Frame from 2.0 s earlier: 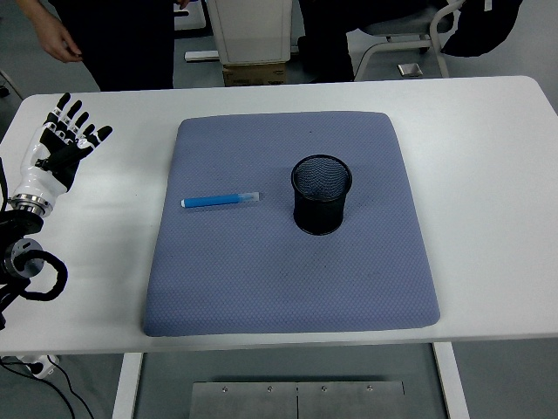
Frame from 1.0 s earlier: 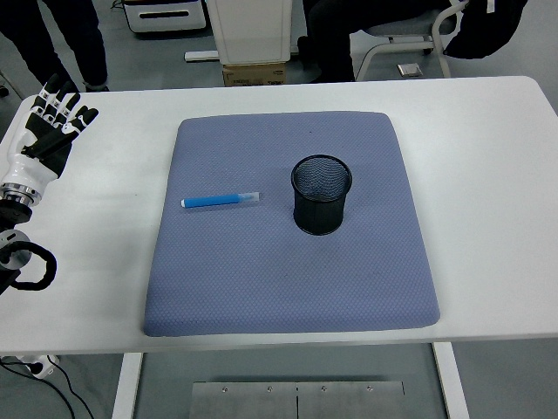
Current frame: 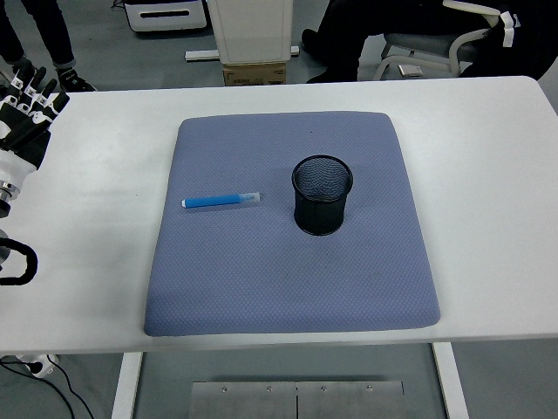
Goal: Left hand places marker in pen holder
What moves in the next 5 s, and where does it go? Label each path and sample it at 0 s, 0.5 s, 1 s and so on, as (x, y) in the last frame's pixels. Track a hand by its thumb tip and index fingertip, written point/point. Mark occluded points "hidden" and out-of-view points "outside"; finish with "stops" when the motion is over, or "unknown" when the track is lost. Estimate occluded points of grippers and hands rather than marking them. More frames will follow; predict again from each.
blue marker: (220, 200) (220, 200) (220, 200) (220, 200) (220, 200) (220, 200) (220, 201) (220, 203) (223, 204) (224, 203) (230, 195)
black and white robot hand: (67, 95)/(56, 81) (124, 82)/(118, 59) (218, 136)/(227, 63) (207, 207)/(240, 144) (212, 212)/(253, 157) (209, 219)/(256, 168) (211, 219)/(250, 185) (218, 214)/(246, 197) (224, 210)/(241, 204) (224, 209)/(240, 206) (229, 203)/(244, 202)

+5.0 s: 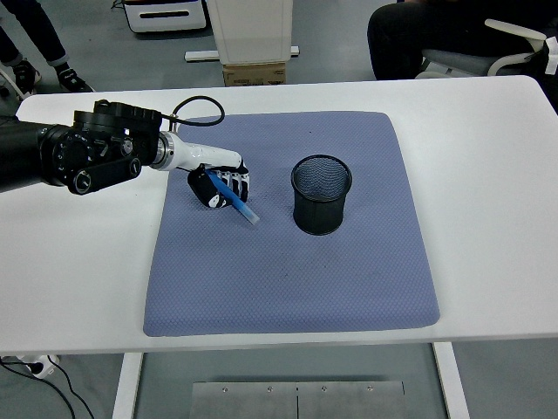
blue marker: (230, 195) (238, 185) (244, 179) (254, 165) (271, 134) (307, 116) (344, 132) (379, 152) (382, 152) (364, 166) (338, 179)
black and white robot hand: (229, 203)/(244, 202) (237, 193)/(252, 191) (243, 186)/(258, 184) (253, 172)/(268, 169) (271, 142)/(287, 138) (307, 125)/(325, 117) (343, 139)/(360, 129) (376, 158)/(393, 146) (378, 157)/(395, 144) (363, 171)/(379, 158) (358, 173)/(368, 130)

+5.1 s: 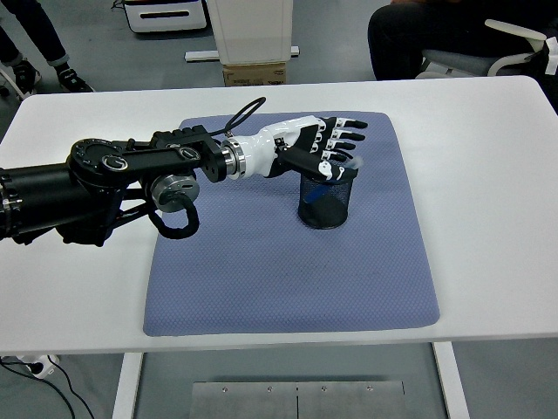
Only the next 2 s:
blue marker: (333, 181) (332, 182) (337, 194) stops
black and white robot hand: (357, 174)/(366, 125) (316, 145)/(316, 76) (257, 105)/(248, 45) (186, 99)/(162, 66) (141, 103)/(112, 78)

